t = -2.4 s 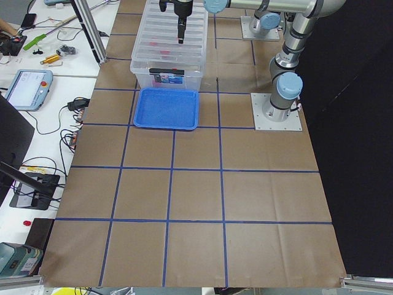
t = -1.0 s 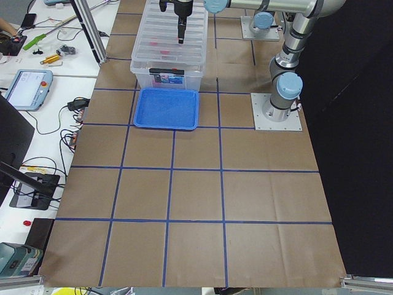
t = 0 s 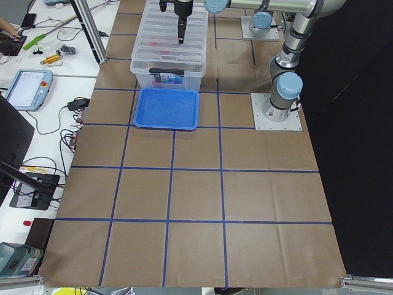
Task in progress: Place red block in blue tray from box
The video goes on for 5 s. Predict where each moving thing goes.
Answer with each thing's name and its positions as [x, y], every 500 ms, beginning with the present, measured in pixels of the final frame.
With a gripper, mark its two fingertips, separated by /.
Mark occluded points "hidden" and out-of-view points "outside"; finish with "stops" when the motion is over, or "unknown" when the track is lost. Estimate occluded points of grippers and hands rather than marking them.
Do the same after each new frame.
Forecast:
clear ribbed plastic box lid: [172, 29] [172, 28] [172, 25] [173, 19] [174, 14] [174, 12] stops
black two-finger gripper: [181, 43]/[182, 33] [181, 43]/[182, 33] [181, 43]/[182, 33] [181, 43]/[182, 33] [180, 44]/[182, 34] [176, 47]/[184, 38] [172, 51]/[185, 42] [170, 57]/[185, 49] [169, 64]/[184, 59] [168, 69]/[183, 66] [168, 67]/[180, 65]

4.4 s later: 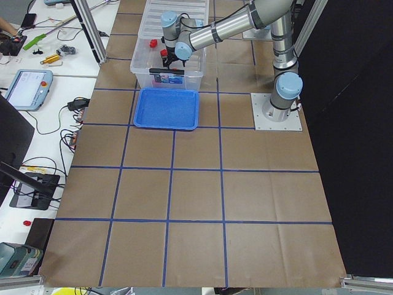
red block: [174, 71] [173, 68] [172, 66] [171, 66] [170, 71] [167, 79] [162, 96] [163, 102] [164, 107] stops
clear ribbed plastic box lid: [175, 10] [175, 10] [175, 10] [175, 10] [175, 10] [175, 10] [175, 10] [175, 11] [174, 15] [173, 21] [171, 29]
black two-finger gripper: [168, 69]/[184, 66] [168, 68]/[180, 65] [168, 66]/[177, 65] [168, 67]/[175, 65] [166, 72]/[173, 71] [164, 80]/[171, 79] [158, 96]/[166, 95] [159, 103]/[167, 102] [159, 107]/[170, 105] [158, 104]/[174, 100] [165, 77]/[182, 70]

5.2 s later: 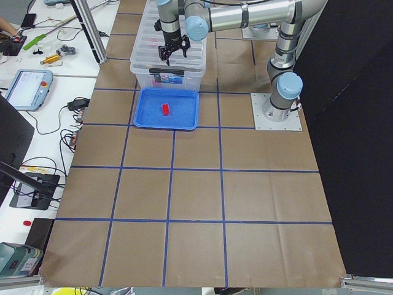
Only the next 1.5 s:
black two-finger gripper: [168, 65]/[185, 57] [172, 53]/[183, 43] [176, 44]/[182, 33] [182, 43]/[184, 32]

